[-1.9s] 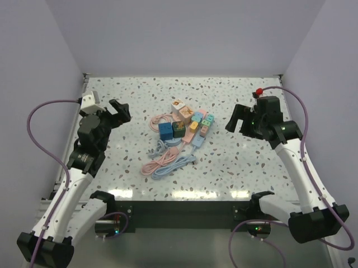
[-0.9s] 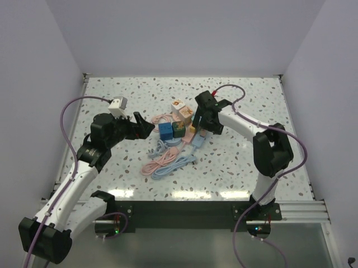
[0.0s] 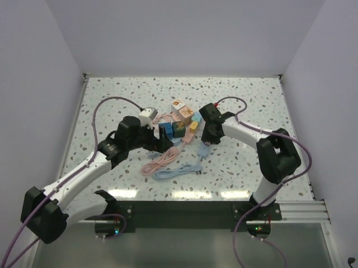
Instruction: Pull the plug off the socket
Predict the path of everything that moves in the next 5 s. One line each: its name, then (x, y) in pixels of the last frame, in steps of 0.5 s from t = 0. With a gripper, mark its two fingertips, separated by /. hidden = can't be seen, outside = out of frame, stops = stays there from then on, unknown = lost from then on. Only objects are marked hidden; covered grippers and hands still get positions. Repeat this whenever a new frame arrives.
blue power strip: (208, 142) (210, 152) (211, 157) (211, 157) (214, 157) (203, 150) (199, 147) (200, 146) (200, 146) (202, 144) (203, 142)
green plug: hidden hidden (212, 149) hidden hidden hidden (210, 145) (211, 146) (209, 144) (210, 143) (212, 142)
pinkish-brown plug: (209, 141) (211, 150) (213, 156) (213, 156) (217, 155) (210, 153) (208, 152) (208, 154) (207, 153) (207, 151) (209, 149)
robot's left gripper: (157, 139)/(172, 143) (175, 153)/(190, 160) (185, 153)/(199, 160) (185, 156)/(199, 162) (190, 159)/(202, 165) (199, 161)/(209, 167) (200, 158)/(207, 163) (200, 160)/(203, 162) (199, 160)/(203, 161) (197, 159)/(201, 160) (203, 156)/(206, 157)
robot's right gripper: (205, 142)/(211, 143) (205, 156)/(219, 158) (205, 145)/(220, 147) (206, 150)/(217, 150) (211, 148)/(219, 151) (203, 146)/(210, 149) (201, 144)/(207, 147) (199, 139)/(211, 147) (207, 136)/(216, 142) (209, 139)/(212, 141) (216, 138)/(219, 140)

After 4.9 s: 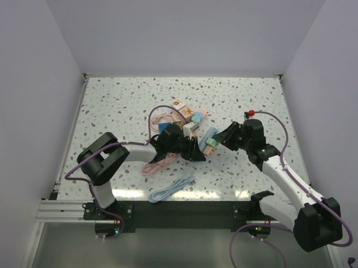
blue power strip: (204, 143) (202, 136) (199, 133) (198, 137) (199, 138) (200, 137) (201, 136) (204, 135) (200, 132) (198, 132) (199, 135)
teal plug: (216, 137) (225, 136) hidden hidden (267, 148) hidden hidden hidden hidden (264, 149) (264, 149)
green plug: (212, 143) (210, 136) (206, 132) (205, 136) (206, 137) (208, 135) (209, 134) (211, 132) (208, 129) (206, 130) (207, 133)
pinkish-brown plug: (209, 151) (208, 144) (204, 140) (202, 144) (203, 145) (205, 143) (206, 142) (208, 140) (224, 140) hidden (246, 160)
robot's left gripper: (202, 156)/(205, 158) (206, 152)/(210, 154) (194, 146)/(198, 147) (195, 152)/(199, 153) (195, 152)/(199, 153) (198, 150)/(202, 151) (199, 150)/(203, 151) (199, 149)/(204, 150) (198, 144)/(202, 145) (197, 146)/(201, 147) (198, 150)/(202, 151)
robot's right gripper: (215, 138)/(218, 140) (222, 134)/(226, 137) (230, 140)/(234, 143) (264, 141)/(268, 143) (258, 140)/(271, 147) (226, 143)/(238, 151) (209, 140)/(218, 147) (203, 143)/(207, 145) (222, 142)/(226, 144) (252, 150)/(257, 152) (248, 147)/(263, 152)

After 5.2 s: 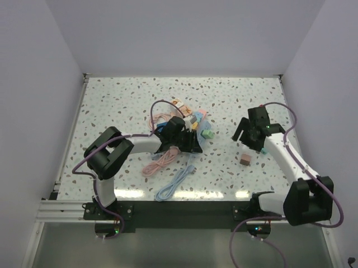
blue power strip: (200, 136) (201, 137) (202, 137) (204, 136) (205, 136) (200, 138) (204, 143) (207, 150) stops
green plug: (208, 135) (209, 136) (210, 135) (214, 136) (219, 137) hidden hidden (254, 155) (254, 155) (254, 155) hidden
robot's left gripper: (198, 151)/(202, 151) (199, 152)/(203, 153) (200, 152)/(204, 152) (203, 146)/(206, 147) (207, 147)/(210, 148) (198, 145)/(202, 146) (203, 148)/(206, 148) (206, 157)/(210, 158) (189, 149)/(203, 152) (177, 136)/(188, 137) (174, 139)/(185, 140)
robot's right gripper: (235, 140)/(250, 147) (208, 132)/(219, 140) (204, 136)/(210, 140) (206, 136)/(211, 141) (212, 138)/(218, 143) (230, 147)/(237, 152) (246, 152)/(254, 156) (244, 144)/(260, 153) (225, 133)/(241, 141) (198, 122)/(213, 127) (193, 113)/(207, 119)

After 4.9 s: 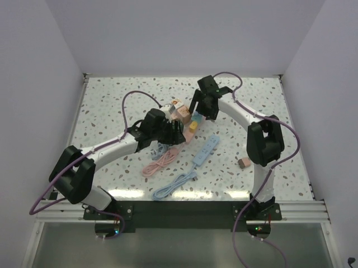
pink power strip: (194, 126) (194, 126) (194, 126) (194, 126) (197, 131) (197, 137) (195, 137) (195, 136) (200, 138) (204, 138) (191, 132)
light blue plug: (199, 116) (199, 116) (199, 116) (199, 116) (202, 120) (206, 125) hidden hidden (209, 132) hidden hidden
teal plug: (196, 119) (196, 119) (196, 119) (196, 119) (199, 125) (204, 132) (203, 134) (202, 134) (206, 139) (211, 139) (198, 130)
yellow plug: (194, 127) (194, 127) (194, 127) (194, 127) (196, 131) (201, 138) (200, 141) (199, 142) (203, 147) (208, 147) (196, 138)
robot's left gripper: (174, 139)/(185, 140) (173, 139)/(184, 140) (173, 141)/(183, 142) (172, 143)/(182, 144) (173, 145)/(184, 146) (183, 141)/(196, 145) (185, 144)/(197, 149) (189, 146)/(193, 147) (193, 148)/(197, 150) (197, 149)/(201, 150) (187, 144)/(192, 145)
robot's right gripper: (192, 113)/(206, 118) (191, 109)/(204, 115) (195, 111)/(209, 118) (195, 113)/(208, 120) (196, 119)/(203, 123) (200, 127)/(206, 131) (197, 131)/(203, 134) (198, 129)/(204, 133) (203, 132)/(209, 136) (207, 133)/(214, 137) (207, 141)/(214, 143)

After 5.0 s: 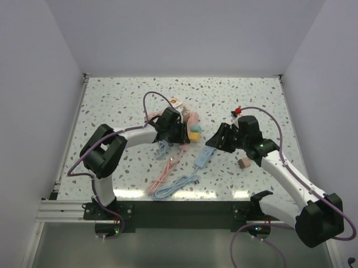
pink power strip: (190, 131) (191, 131) (194, 131) (196, 132) (197, 132) (206, 134) (213, 134) (213, 134) (195, 129) stops
teal plug: (196, 129) (198, 129) (201, 129) (203, 131) (204, 132) hidden hidden hidden hidden hidden (248, 147)
yellow plug: (195, 137) (196, 137) (199, 136) (200, 138) (201, 139) (209, 142) (215, 142) (215, 142) (200, 134) stops
robot's left gripper: (185, 142)/(190, 142) (186, 141)/(191, 141) (189, 141)/(193, 141) (190, 142)/(195, 143) (191, 143)/(195, 144) (198, 142)/(202, 143) (205, 143)/(208, 145) (204, 143)/(208, 144) (185, 136)/(190, 136) (189, 137)/(194, 137) (189, 138)/(194, 139)
robot's right gripper: (207, 143)/(214, 146) (234, 141)/(242, 145) (236, 142)/(251, 149) (205, 129)/(217, 136) (199, 132)/(204, 136) (208, 133)/(214, 137) (215, 135)/(222, 140) (214, 134)/(220, 138) (218, 138)/(224, 142) (239, 141)/(247, 145) (240, 139)/(254, 146)

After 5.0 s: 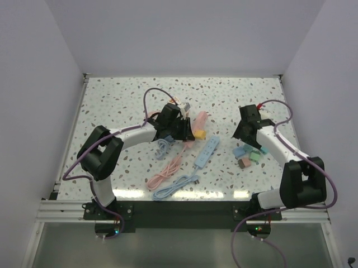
pink power strip: (196, 130) (196, 130) (196, 130) (198, 129) (193, 129) (195, 136) (197, 147) stops
teal plug: (264, 149) hidden hidden hidden hidden hidden (264, 149) (271, 151) (272, 151) hidden (272, 151)
yellow plug: (200, 135) (200, 135) (200, 135) (202, 135) (215, 139) hidden (255, 148) (260, 150) (261, 150) hidden (261, 150)
robot's left gripper: (189, 138)/(194, 139) (190, 138)/(194, 139) (190, 138)/(194, 138) (189, 137)/(194, 138) (188, 136)/(192, 136) (191, 143)/(196, 143) (189, 158)/(194, 159) (175, 148)/(189, 150) (151, 122)/(166, 120) (150, 121)/(162, 119) (151, 125)/(163, 122)
robot's right gripper: (240, 138)/(254, 145) (210, 137)/(221, 145) (198, 133)/(205, 141) (197, 133)/(200, 136) (214, 139)/(218, 142) (239, 146)/(244, 149) (252, 145)/(258, 148) (243, 135)/(256, 142) (197, 120)/(211, 124) (176, 107)/(192, 109) (175, 110)/(190, 106)

